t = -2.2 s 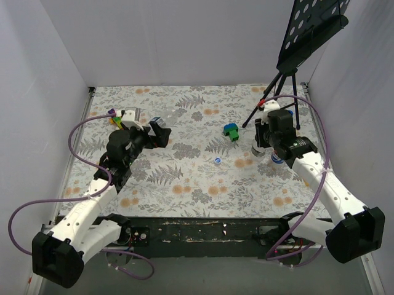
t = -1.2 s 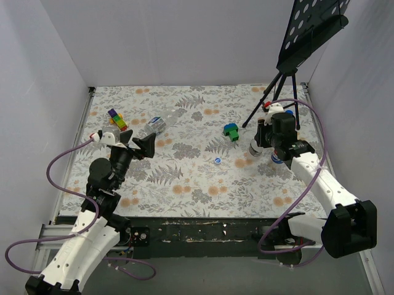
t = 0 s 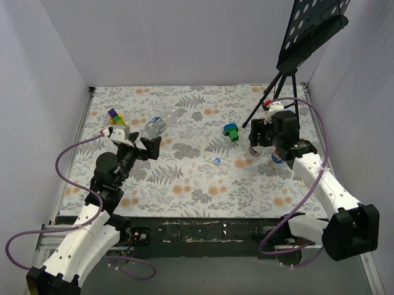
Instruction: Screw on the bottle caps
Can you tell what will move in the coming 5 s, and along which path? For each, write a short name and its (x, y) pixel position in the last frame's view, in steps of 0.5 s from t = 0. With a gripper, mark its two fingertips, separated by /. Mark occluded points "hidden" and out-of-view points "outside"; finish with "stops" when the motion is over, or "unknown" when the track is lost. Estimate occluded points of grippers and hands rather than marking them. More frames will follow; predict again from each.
clear water bottle with blue label: (160, 123) (158, 125) (155, 127) (158, 129) (162, 130) (164, 131) (164, 131) (164, 138) (169, 146) (178, 151) (176, 151)
robot's left gripper: (138, 132)/(160, 136) (141, 135)/(163, 138) (148, 112)/(169, 114) (153, 124)/(171, 128) (158, 133)/(169, 130) (149, 125)/(166, 117) (153, 121)/(170, 115) (157, 130)/(168, 123) (165, 140)/(172, 128) (170, 145)/(175, 133) (168, 145)/(173, 133)
robot's right gripper: (250, 136)/(266, 133) (243, 128)/(259, 122) (235, 144)/(248, 133) (233, 150)/(245, 138) (221, 158)/(231, 145) (217, 159)/(229, 147) (217, 159)/(230, 147) (213, 163)/(225, 151) (197, 175)/(207, 162) (188, 169)/(199, 158) (182, 166)/(192, 156)

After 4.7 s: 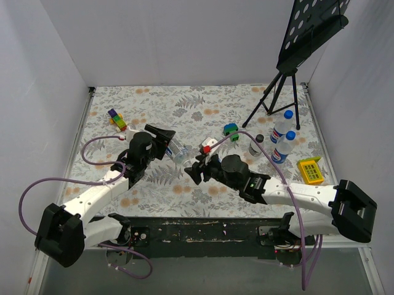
clear water bottle with blue label: (176, 151) (175, 151) (176, 150) (185, 140) (189, 148) (186, 161) (182, 163) (169, 147) (154, 134) (148, 139) (144, 144)
robot's left gripper: (168, 144)/(173, 132) (167, 144)/(172, 132) (165, 146)/(170, 133) (156, 133)/(176, 136) (176, 137)/(185, 162) (181, 148)/(187, 175) (187, 154)/(190, 177) (182, 151)/(189, 167) (149, 129)/(163, 137) (135, 135)/(151, 143) (139, 137)/(155, 147)
robot's right gripper: (185, 168)/(195, 157) (181, 164)/(190, 155) (185, 163)/(189, 159) (201, 149)/(206, 145) (207, 157)/(210, 152) (203, 166)/(204, 160) (202, 168)/(203, 162) (201, 161)/(207, 145) (204, 148)/(221, 136) (212, 157)/(224, 151) (211, 157)/(221, 153)

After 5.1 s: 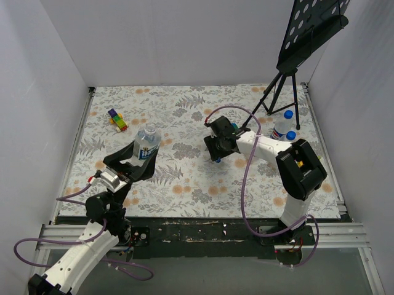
clear water bottle with blue label: (146, 144) (151, 148) (157, 152) (165, 158) (173, 163) (173, 164) (174, 165) (176, 163) (177, 158) (174, 154) (174, 153)
blue and white bottle cap: (217, 161) hidden hidden hidden (201, 143) (197, 147) (193, 150) (193, 149) (193, 149) hidden hidden
robot's left gripper: (141, 138)/(156, 148) (144, 139)/(159, 149) (155, 142)/(169, 156) (168, 150)/(178, 165) (174, 154)/(182, 170) (175, 154)/(183, 171) (176, 155)/(183, 172) (180, 158)/(185, 174) (177, 147)/(186, 161) stops
robot's right gripper: (212, 158)/(222, 154) (215, 161)/(221, 158) (213, 152)/(217, 150) (203, 140)/(204, 135) (200, 146)/(200, 140) (194, 155)/(193, 149) (192, 155)/(191, 149) (191, 157)/(190, 151) (188, 143)/(190, 139) (184, 141)/(188, 138) (184, 143)/(188, 141)

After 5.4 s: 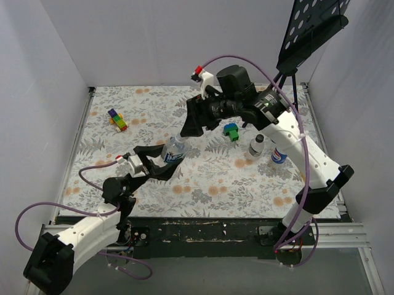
clear water bottle with blue label: (174, 151) (169, 146) (162, 138) (159, 135) (159, 135) (160, 135) (164, 139) (172, 150) (179, 158) (179, 161) (179, 162)
blue and white bottle cap: (181, 136) (207, 141) (215, 145) (219, 147) (219, 147) (219, 147) hidden hidden (199, 141) (195, 149) (195, 149)
robot's left gripper: (172, 144)/(182, 157) (167, 139)/(177, 148) (156, 134)/(169, 141) (154, 133)/(167, 140) (153, 132)/(167, 140) (154, 133)/(168, 140) (158, 134)/(171, 142) (173, 143)/(182, 157) (179, 150)/(186, 166) (181, 152)/(187, 168) (181, 153)/(187, 168)
robot's right gripper: (181, 133)/(193, 126) (195, 129)/(205, 117) (211, 145)/(225, 135) (214, 146)/(225, 141) (215, 146)/(224, 142) (216, 148)/(223, 145) (217, 147)/(221, 145) (207, 128)/(210, 124) (200, 142)/(201, 136) (195, 153)/(195, 147) (195, 152)/(196, 145)

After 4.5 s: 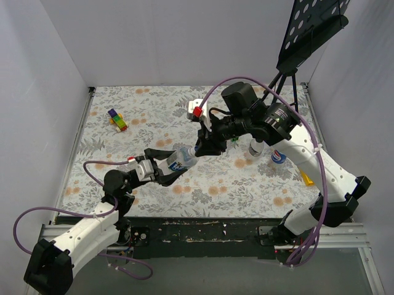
clear water bottle with blue label: (179, 162) (179, 162) (183, 164) (183, 159) (189, 159) (188, 157) (187, 158) (191, 162) (195, 166) (196, 165) (193, 155)
blue and white bottle cap: (195, 150) (195, 149) (196, 152) (193, 148) hidden (193, 144) (189, 142) (193, 146) (197, 150) (197, 148) hidden
robot's left gripper: (181, 152)/(187, 168) (181, 153)/(187, 169) (185, 156)/(190, 172) (184, 151)/(190, 166) (190, 150)/(199, 163) (189, 145)/(200, 158) (184, 149)/(194, 160) (193, 157)/(200, 170) (196, 159)/(202, 173) (197, 157)/(203, 171) (193, 143)/(204, 154)
robot's right gripper: (195, 154)/(195, 147) (195, 152)/(196, 145) (196, 157)/(195, 151) (192, 151)/(192, 145) (197, 149)/(201, 146) (189, 144)/(205, 138) (197, 139)/(204, 124) (200, 156)/(197, 136) (197, 154)/(193, 143) (196, 153)/(194, 146) (195, 137)/(200, 133)

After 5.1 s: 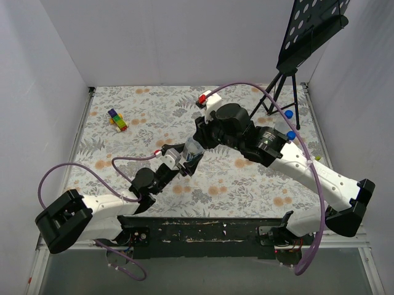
clear water bottle with blue label: (191, 152) (185, 143) (198, 155) (198, 155) (195, 151) (196, 151) (195, 147) (191, 144) (197, 154) (198, 156) (198, 151)
blue and white bottle cap: hidden (182, 125) (198, 138) (199, 137) (195, 134) (197, 133) (194, 131) (191, 128) (197, 138) (200, 140) hidden
robot's left gripper: (191, 143)/(203, 153) (182, 137)/(193, 145) (199, 148)/(204, 161) (198, 144)/(204, 158) (191, 139)/(199, 151) (198, 144)/(204, 157) (195, 140)/(202, 152) (186, 134)/(195, 142) (198, 147)/(204, 160) (200, 148)/(205, 161) (200, 139)/(212, 149)
robot's right gripper: (195, 135)/(201, 131) (206, 126)/(218, 113) (202, 144)/(202, 127) (203, 150)/(200, 133) (208, 151)/(206, 132) (200, 144)/(198, 126) (199, 147)/(197, 128) (200, 160)/(197, 141) (196, 144)/(195, 127) (196, 142)/(196, 139) (196, 135)/(200, 130)

